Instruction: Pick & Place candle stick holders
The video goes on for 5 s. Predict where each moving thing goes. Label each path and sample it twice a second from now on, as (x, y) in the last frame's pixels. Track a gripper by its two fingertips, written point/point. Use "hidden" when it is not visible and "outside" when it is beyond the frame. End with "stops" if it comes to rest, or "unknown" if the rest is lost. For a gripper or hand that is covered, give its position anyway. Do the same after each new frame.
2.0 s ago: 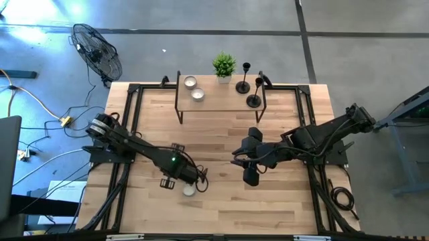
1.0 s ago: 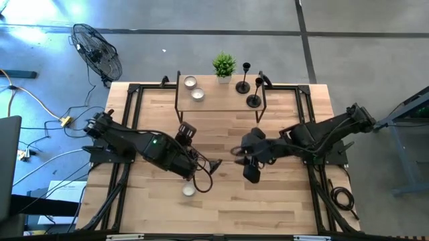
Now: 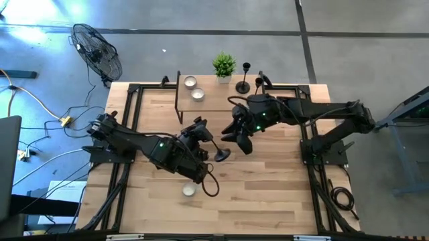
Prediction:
robot's left gripper: (205, 120)/(202, 121) (208, 121)/(205, 122) (208, 121)/(205, 122) (209, 122)/(206, 124) (213, 121)/(209, 123) (212, 124)/(209, 127) (212, 124)/(209, 128) (213, 125)/(210, 129) (213, 126)/(210, 130) stops
robot's right gripper: (222, 140)/(222, 134) (215, 146)/(215, 139) (212, 148)/(212, 143) (214, 146)/(214, 146) (214, 145)/(214, 145) (215, 144)/(215, 143) (217, 140)/(216, 140) stops

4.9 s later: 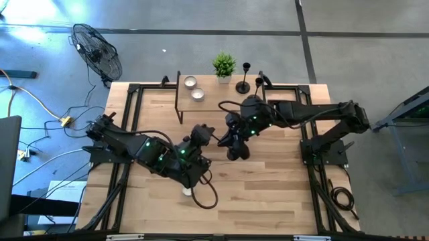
black candlestick holder: (223, 144) (223, 135) (230, 116) (237, 109) (237, 103) (228, 100) (219, 97) (216, 88) (219, 90) (225, 95) (231, 94)
robot's left gripper: (214, 128)/(210, 134) (208, 115)/(204, 122) (199, 112)/(205, 127) (198, 129)/(198, 148) (196, 119)/(197, 138) (202, 118)/(200, 134) (187, 117)/(185, 131) (182, 115)/(179, 130) (182, 116)/(179, 132) (183, 99)/(182, 113) (192, 100)/(189, 112)
robot's right gripper: (219, 142)/(219, 142) (220, 138)/(220, 138) (228, 121)/(228, 120) (236, 108)/(237, 108) (238, 103)/(239, 103) (237, 99)/(237, 99) (219, 95)/(219, 95) (215, 88)/(215, 87) (217, 88)/(217, 88) (224, 92)/(224, 92) (230, 92)/(230, 92)

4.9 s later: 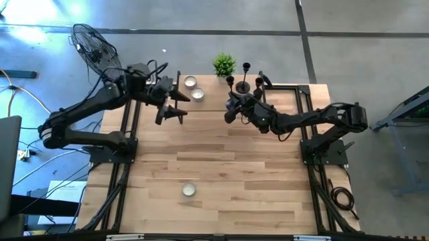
robot's left gripper: (190, 101)/(187, 113) (198, 102)/(195, 114) (197, 97)/(194, 108) (197, 96)/(195, 107) (197, 96)/(195, 108) (197, 97)/(195, 108) (197, 97)/(195, 108) (197, 98)/(194, 110) (198, 100)/(194, 111) (200, 105)/(195, 116) (199, 125)/(191, 137)
robot's right gripper: (229, 92)/(229, 92) (231, 92)/(231, 92) (231, 92)/(231, 91) (230, 93)/(232, 92) (230, 93)/(231, 92) (227, 94)/(233, 90) (227, 95)/(234, 89) (230, 96)/(239, 91) (234, 97)/(242, 92) (238, 110)/(247, 102) (262, 107)/(270, 99)

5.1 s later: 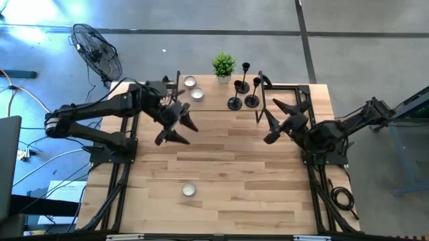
robot's left gripper: (198, 131)/(190, 142) (201, 134)/(198, 149) (197, 137)/(197, 157) (190, 167)/(183, 184) (176, 166)/(173, 186) (176, 168)/(172, 189) (187, 176)/(185, 197) (189, 188)/(190, 208) (189, 179)/(190, 199) (186, 180)/(188, 200) (187, 184)/(191, 203)
robot's right gripper: (263, 108)/(272, 100) (261, 115)/(269, 106) (261, 130)/(268, 120) (262, 135)/(265, 127) (258, 147)/(260, 139) (258, 148)/(259, 140) (258, 155)/(258, 147) (258, 161)/(257, 152) (258, 164)/(256, 156) stops

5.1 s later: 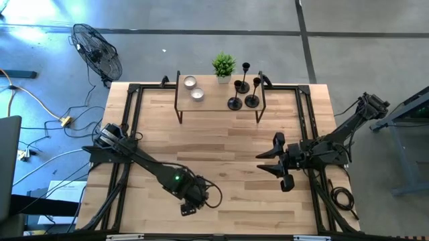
robot's left gripper: (188, 184)/(191, 203) (184, 182)/(190, 199) (183, 186)/(191, 201) (186, 183)/(192, 199) (189, 182)/(195, 199) (189, 184)/(195, 200) (190, 184)/(196, 199) (191, 186)/(196, 198) (183, 183)/(189, 195) (189, 154)/(196, 166) (197, 120)/(208, 129)
robot's right gripper: (257, 166)/(256, 158) (257, 165)/(256, 157) (256, 161)/(256, 153) (256, 160)/(256, 153) (256, 160)/(256, 153) (256, 161)/(256, 153) (256, 161)/(256, 153) (256, 161)/(256, 153) (258, 166)/(256, 159) (275, 182)/(270, 174) (292, 180)/(287, 171)

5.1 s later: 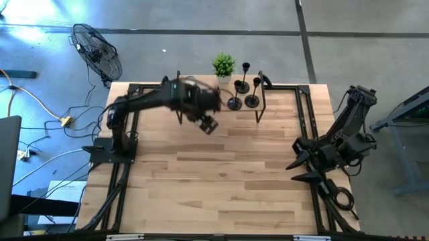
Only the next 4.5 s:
white tealight candle: (199, 120) (190, 93) (185, 98) (185, 100) (188, 100) stops
robot's left gripper: (197, 115)/(207, 124) (188, 91)/(199, 98) (181, 97)/(191, 103) (179, 101)/(189, 107) (184, 99)/(194, 105) (184, 98)/(196, 106) (184, 98)/(196, 105) (185, 97)/(196, 104) (188, 91)/(199, 99) (193, 92)/(204, 99)
robot's right gripper: (292, 179)/(287, 170) (294, 166)/(290, 157) (291, 161)/(288, 153) (291, 162)/(288, 153) (291, 162)/(288, 153) (291, 162)/(288, 153) (290, 161)/(287, 152) stops

